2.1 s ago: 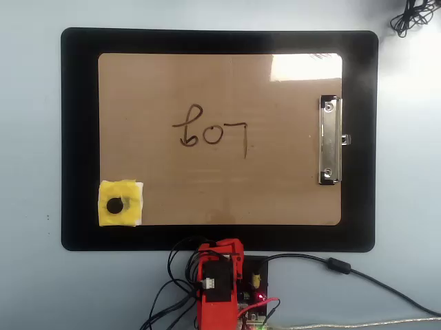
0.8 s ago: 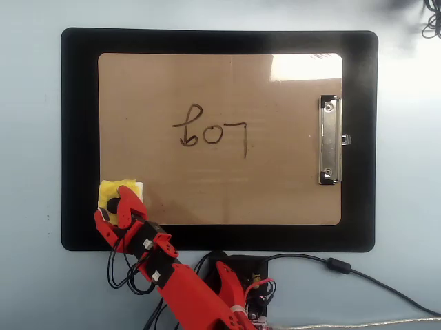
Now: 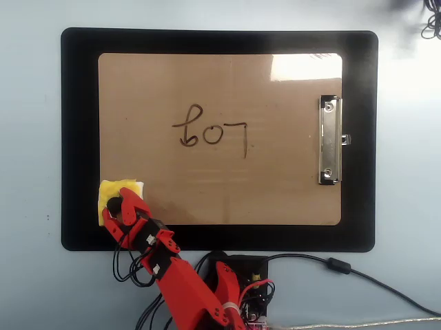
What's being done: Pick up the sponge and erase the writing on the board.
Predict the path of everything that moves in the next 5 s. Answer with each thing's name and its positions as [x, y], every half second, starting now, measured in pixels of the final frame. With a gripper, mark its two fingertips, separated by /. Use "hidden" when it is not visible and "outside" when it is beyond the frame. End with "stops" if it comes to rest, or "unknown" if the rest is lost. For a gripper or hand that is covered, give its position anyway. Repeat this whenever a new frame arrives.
yellow sponge with black knob: [121, 204] [137, 199] [221, 181] [242, 170] [249, 143] [243, 164] [242, 123] [232, 143] [226, 165] [233, 163] [240, 161]
red robot gripper: [105, 209]/[123, 188] [123, 200]/[142, 187] [208, 172]/[231, 171] [232, 159]/[254, 161] [239, 132]/[260, 134] [232, 154]/[253, 156] [232, 113]/[252, 114] [223, 132]/[243, 134] [216, 154]/[236, 156] [224, 152]/[244, 154] [231, 149]/[251, 152]

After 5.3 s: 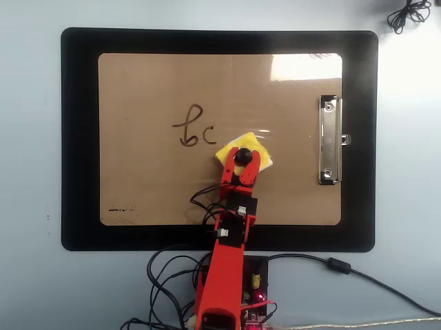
yellow sponge with black knob: [244, 160] [230, 173] [202, 142] [212, 148] [194, 134] [185, 142] [176, 150] [176, 144] [187, 121] [203, 139] [216, 157]
red robot gripper: [235, 148]/[255, 151] [221, 162]/[241, 164] [192, 133]/[212, 131] [201, 137]/[221, 137] [183, 125]/[204, 123] [174, 133]/[194, 130] [164, 141]/[184, 137] [165, 135]/[185, 131] [176, 110]/[194, 107] [193, 127]/[211, 124] [209, 141]/[223, 140]

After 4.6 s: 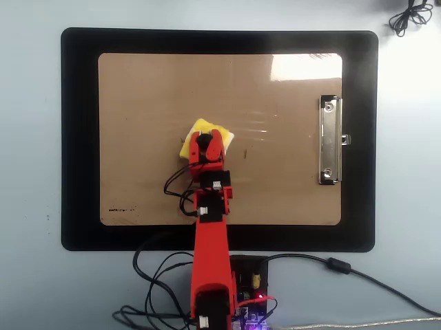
yellow sponge with black knob: [207, 145] [218, 159] [247, 178] [246, 189] [223, 155] [183, 132] [175, 157] [178, 159] [187, 159] [166, 174] [117, 200]
red robot gripper: [196, 132]/[214, 130] [212, 143]/[225, 143] [245, 161]/[258, 163] [245, 173]/[258, 176] [218, 138]/[230, 138] [172, 116]/[185, 113] [162, 144]/[174, 139] [165, 143]/[178, 140] [176, 142]/[189, 140] [152, 160]/[165, 155] [96, 192]/[108, 180]

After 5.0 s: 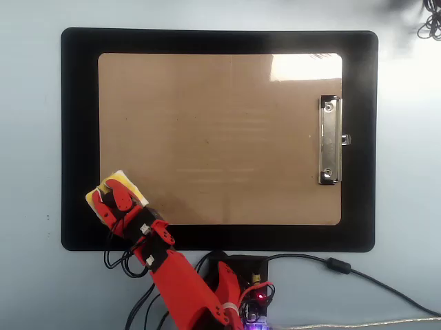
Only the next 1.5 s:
red robot gripper: [96, 192]/[108, 180] [119, 204]/[150, 186] [212, 237]/[222, 234] [220, 245]/[227, 243]

